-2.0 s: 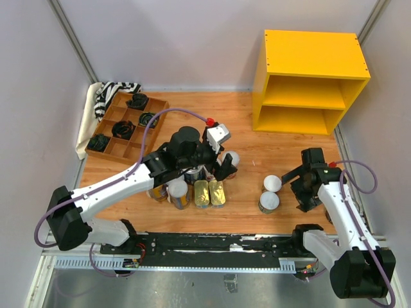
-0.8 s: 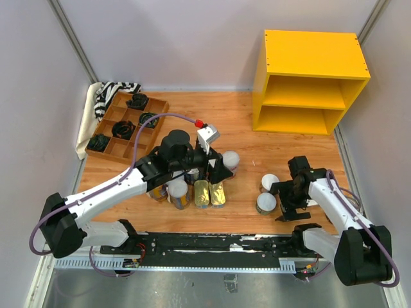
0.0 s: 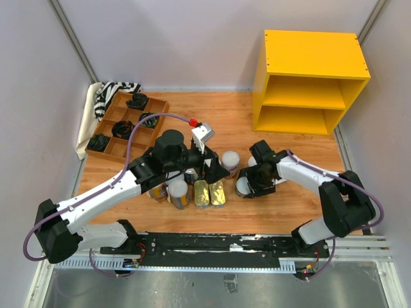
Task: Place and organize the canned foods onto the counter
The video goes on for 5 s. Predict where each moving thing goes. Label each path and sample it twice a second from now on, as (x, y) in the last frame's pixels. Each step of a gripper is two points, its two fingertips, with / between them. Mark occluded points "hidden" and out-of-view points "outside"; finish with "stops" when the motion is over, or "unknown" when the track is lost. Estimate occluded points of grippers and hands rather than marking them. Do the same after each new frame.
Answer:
short green can with pale lid: (244, 187) (241, 186) (238, 184) (237, 185) stops
small can with white lid: (256, 166) (256, 166) (256, 166) (251, 167) (244, 170) (242, 171) (242, 171) (242, 171) hidden hidden (242, 171)
robot's left gripper: (217, 157)/(230, 172) (214, 157)/(228, 173) (212, 152)/(226, 165) (214, 150)/(228, 163) (213, 151)/(227, 163) (245, 149)/(257, 169) (276, 159)/(283, 184) (267, 163)/(273, 188) (264, 165)/(270, 189) (262, 164)/(268, 187) (260, 161)/(267, 183)
robot's right gripper: (239, 182)/(245, 197) (232, 177)/(243, 198) (264, 168)/(271, 184) (263, 160)/(267, 167) (254, 167)/(261, 178) (306, 143)/(323, 163) (358, 193)/(369, 220) (345, 191)/(355, 215) (343, 196)/(353, 220) (335, 203)/(344, 224) (332, 203)/(338, 218)

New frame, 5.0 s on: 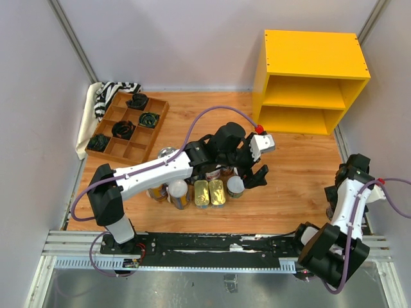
yellow shelf unit: (308, 82) (308, 82) (308, 82) (308, 82) (308, 82) (308, 82) (308, 82) (308, 82) (308, 82) (307, 82) (299, 84)
dark can with metal top: (336, 210) (336, 209) (332, 205) (305, 193) (280, 185) (256, 182) stops
robot's left gripper: (260, 161)/(267, 183) (260, 162)/(267, 185) (256, 163)/(263, 185) (241, 150)/(251, 168) (205, 128)/(221, 140) (200, 131)/(216, 142) (204, 109)/(222, 118) (250, 89)/(269, 100) (253, 83)/(274, 89) (255, 81)/(267, 84) (249, 78)/(251, 79)
robot's right gripper: (331, 202)/(337, 217) (343, 196)/(351, 220) (341, 200)/(347, 222) (323, 190)/(330, 208) (268, 173)/(283, 184) (248, 177)/(266, 184) (249, 158)/(273, 165) (308, 145)/(328, 163) (299, 149)/(318, 166) (293, 147)/(310, 164) (292, 147)/(309, 162)

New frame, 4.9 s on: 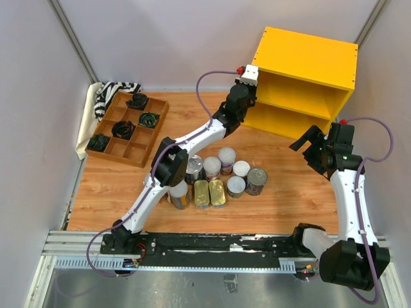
yellow shelf unit: (300, 83) (288, 86) (265, 87) (236, 88) (208, 90) (198, 98) (197, 100) (198, 103) (199, 107) (183, 108) (183, 107)
robot's left gripper: (250, 78)/(252, 78) (240, 82)/(243, 82) (213, 85)/(215, 85) (185, 88)/(188, 88) (162, 101)/(165, 101) (152, 113)/(155, 112) (153, 115)/(156, 114) (156, 122)/(159, 122) (147, 121)/(168, 120) (120, 136)/(140, 130) (118, 136)/(138, 131)
robot's right gripper: (292, 147)/(309, 163) (288, 147)/(308, 159) (273, 146)/(296, 152) (266, 147)/(289, 150) (262, 147)/(284, 149) (243, 128)/(264, 124) (242, 106)/(251, 104) (249, 115)/(251, 115) (242, 127)/(265, 123) (252, 142)/(274, 140) (231, 157)/(251, 147)

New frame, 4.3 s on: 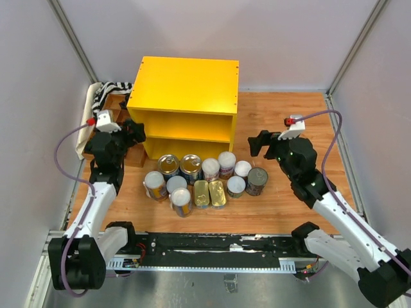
yellow shelf unit: (184, 108) (183, 108) (182, 107) (182, 107) (182, 107) (185, 106) (189, 106) (190, 106) (197, 109) stops
robot's left gripper: (121, 129)/(141, 123) (119, 134)/(140, 130) (114, 145)/(135, 141) (100, 145)/(119, 134) (112, 133)/(130, 126) (116, 129)/(136, 124) (113, 123)/(132, 117) (121, 116)/(140, 110) (126, 118)/(146, 113) (115, 129)/(135, 123) (115, 154)/(134, 147)
robot's right gripper: (250, 137)/(273, 136) (237, 152)/(258, 144) (229, 158)/(249, 147) (229, 159)/(249, 148) (229, 159)/(249, 148) (228, 160)/(248, 148) (229, 158)/(248, 147) (227, 127)/(242, 122) (243, 118)/(245, 117) (236, 121)/(261, 118) (223, 155)/(245, 144)

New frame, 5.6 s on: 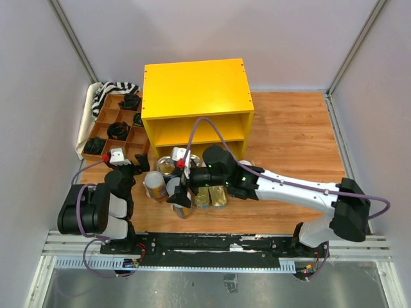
tall orange can with white lid: (156, 186) (156, 186) (156, 186) (156, 186) (156, 186) (156, 188) (157, 194) (155, 182) (156, 145) (180, 99) (201, 71)
robot's right gripper: (166, 201)/(171, 175) (150, 202)/(148, 179) (155, 193)/(154, 170) (156, 196)/(155, 174) (154, 195)/(153, 175) (154, 193)/(153, 177) (154, 196)/(154, 181) (151, 186)/(151, 169) (149, 152)/(153, 131) (171, 94)/(181, 73) (193, 65)/(206, 50)

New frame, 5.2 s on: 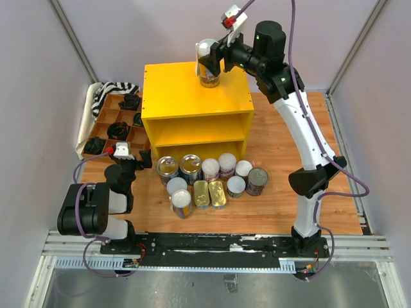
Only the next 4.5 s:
tall orange can with white lid: (208, 64) (205, 67) (205, 66) (199, 65) (183, 63) (173, 61) (172, 61) (169, 61) (163, 61) (159, 59)
robot's right gripper: (201, 59)/(214, 45) (198, 62)/(211, 46) (208, 69)/(221, 54) (209, 74)/(212, 69) (186, 86)/(190, 81) (179, 90)/(191, 75) (182, 80)/(191, 67) (173, 81)/(179, 71) (166, 81)/(173, 71) (164, 78)/(170, 69)

